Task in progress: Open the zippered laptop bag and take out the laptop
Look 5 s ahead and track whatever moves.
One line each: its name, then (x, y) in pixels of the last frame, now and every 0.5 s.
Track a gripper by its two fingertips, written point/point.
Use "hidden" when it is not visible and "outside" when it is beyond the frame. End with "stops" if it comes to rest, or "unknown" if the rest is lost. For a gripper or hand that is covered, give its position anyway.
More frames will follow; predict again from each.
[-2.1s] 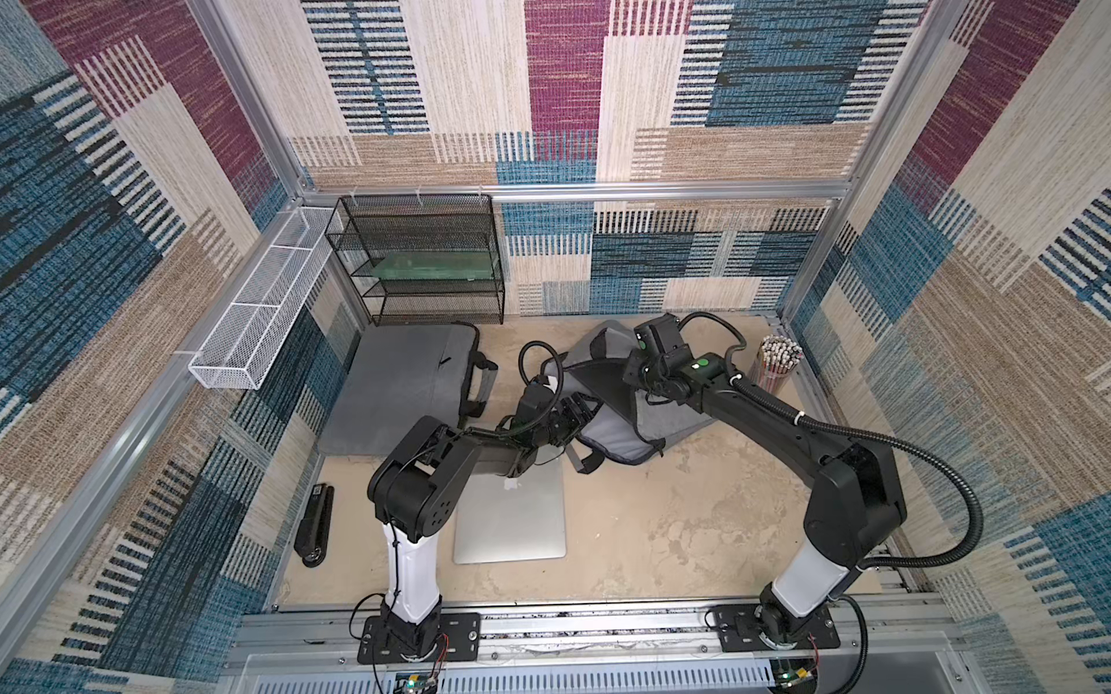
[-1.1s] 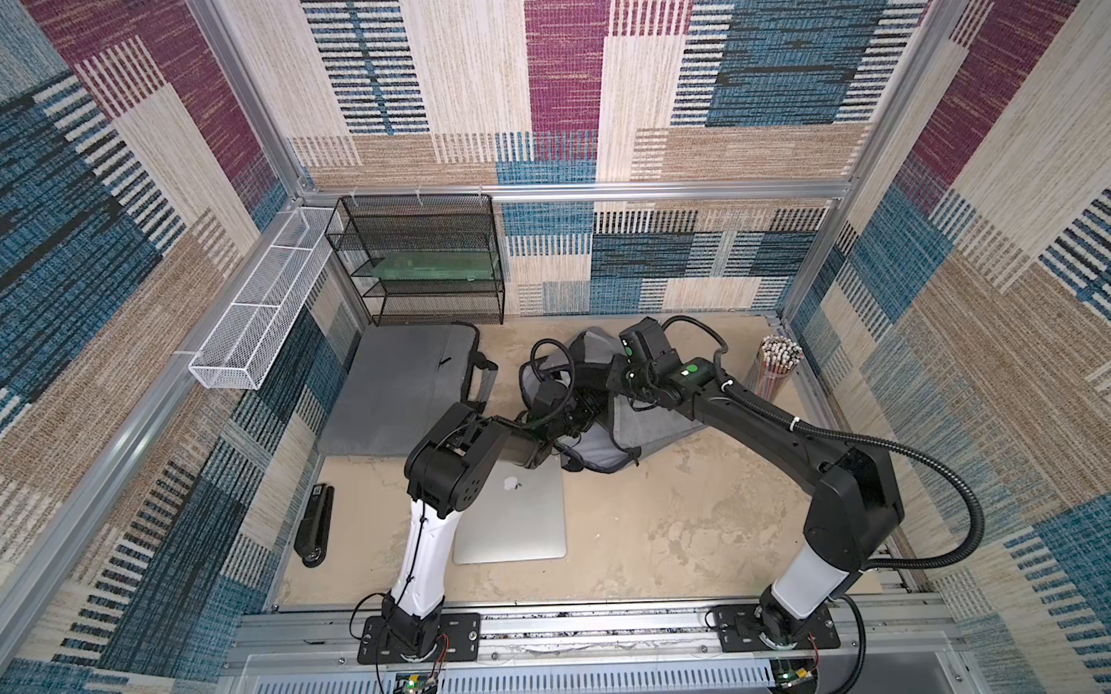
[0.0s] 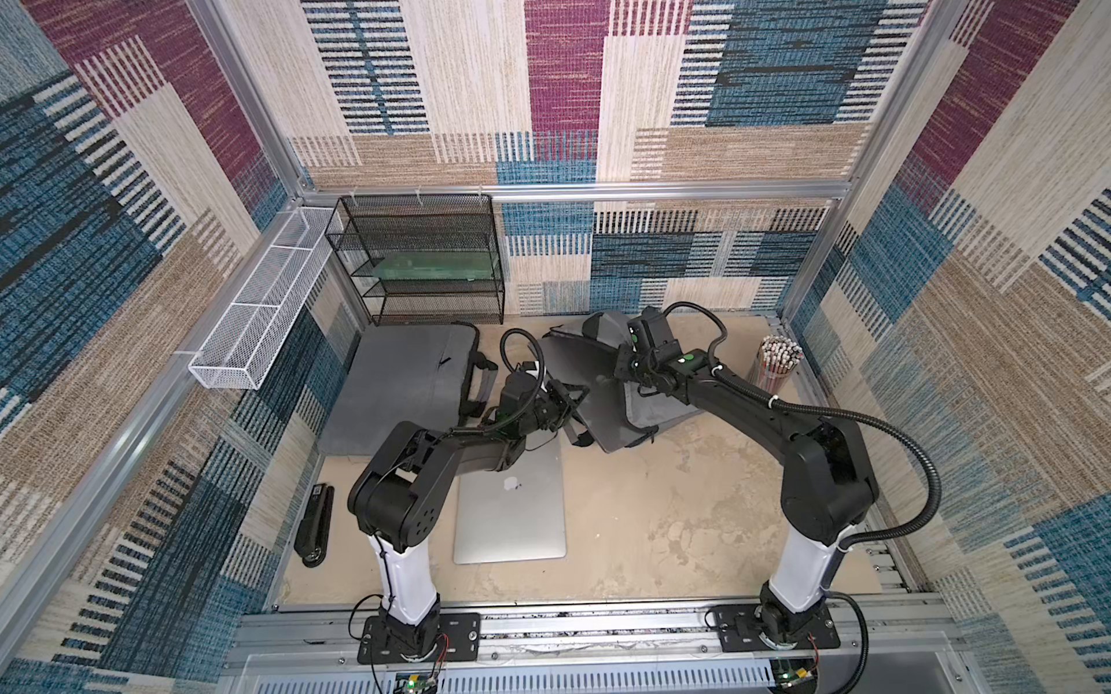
gray zippered laptop bag: (634, 376) (646, 364) (649, 363) (658, 367) (655, 365) (653, 363) (651, 358) (645, 352) stops
dark gray laptop: (602, 389) (601, 392) (604, 411) (589, 428) (591, 450) (593, 473) (602, 488) (610, 494) (621, 493) (633, 489) (641, 487)
robot's left gripper: (587, 392)/(589, 388) (581, 396)/(583, 393) (582, 414)/(584, 410) (565, 427)/(567, 424) (562, 447)/(564, 444) (566, 469)/(568, 465) (578, 483)/(581, 480) (585, 488)/(588, 485) (593, 494)/(601, 486) (603, 480)/(606, 478) (618, 479)/(623, 475)
robot's right gripper: (621, 361)/(624, 361) (635, 348)/(639, 349) (641, 349)/(647, 350) (619, 360)/(656, 361) (650, 413)/(685, 422) (664, 447)/(677, 452) (683, 422)/(695, 425) (681, 396)/(703, 400) (676, 387)/(704, 391) (657, 370)/(690, 375) (657, 373)/(691, 380)

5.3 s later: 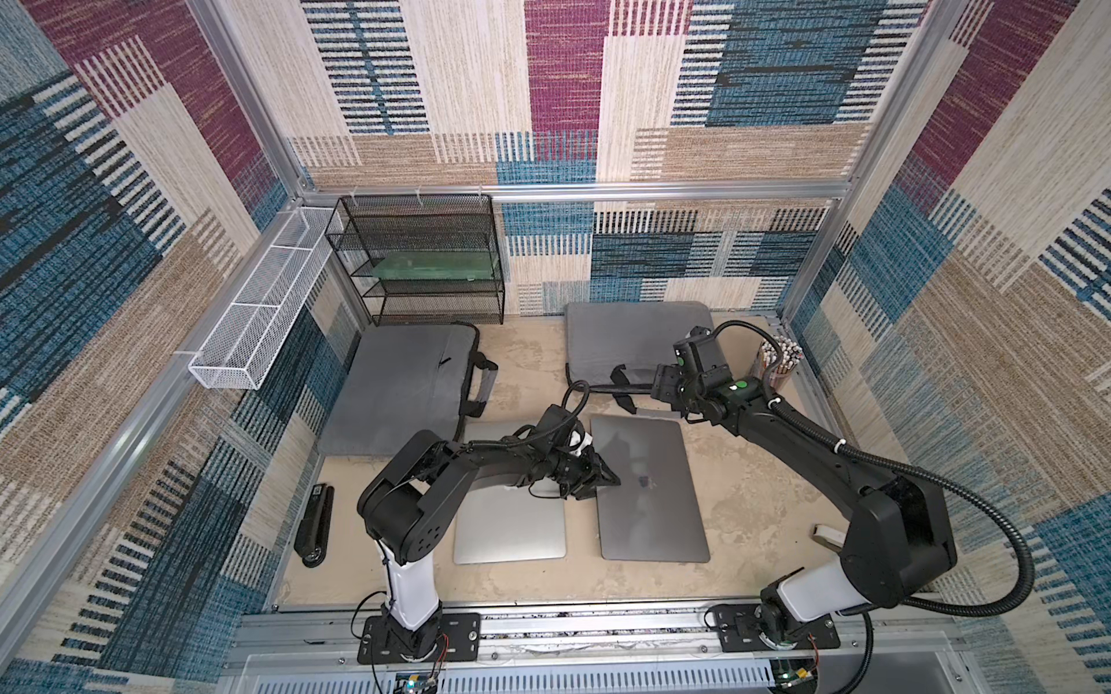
robot's left gripper: (610, 491)/(620, 482) (591, 496)/(620, 472) (552, 463)/(589, 445) (473, 430)/(518, 421) (411, 417)/(459, 407) (385, 429)/(430, 416) (408, 426)/(450, 418) (424, 418)/(465, 416) stops
robot's right gripper: (655, 379)/(689, 387) (649, 378)/(687, 387) (664, 380)/(706, 393) (710, 407)/(754, 424) (723, 413)/(770, 429) (739, 415)/(786, 430) (749, 412)/(795, 428) (758, 414)/(803, 430) (768, 411)/(812, 429) (751, 404)/(792, 419) (742, 401)/(784, 414)

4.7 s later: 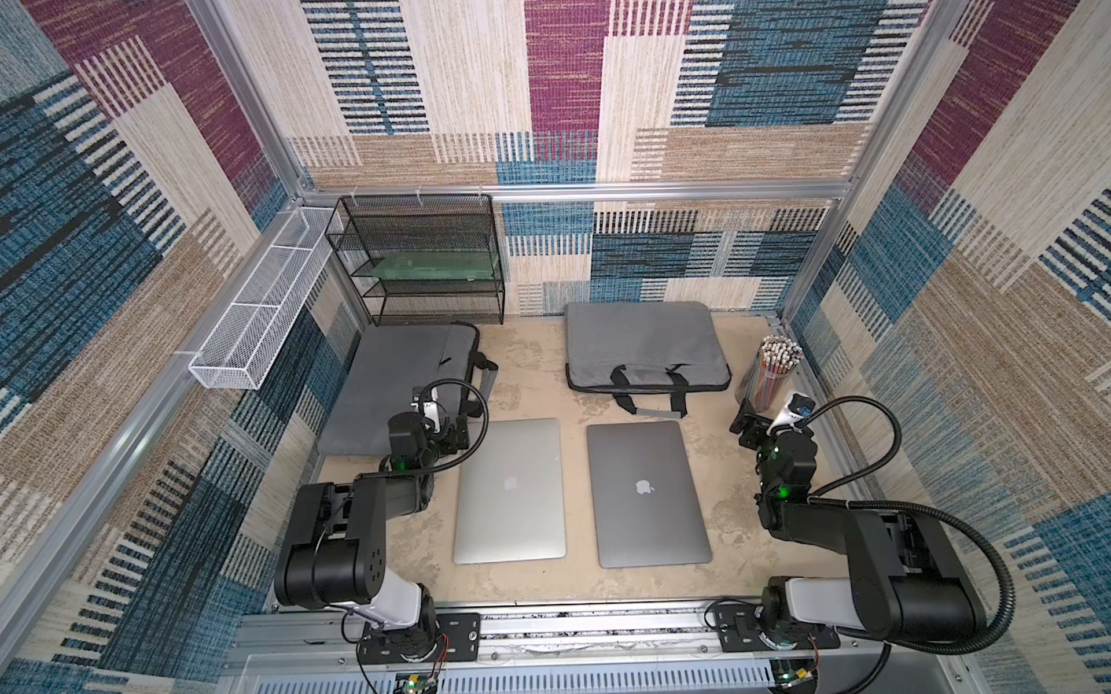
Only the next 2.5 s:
robot's right gripper: (746, 400)/(787, 414) (737, 403)/(779, 414) (724, 396)/(766, 401) stops

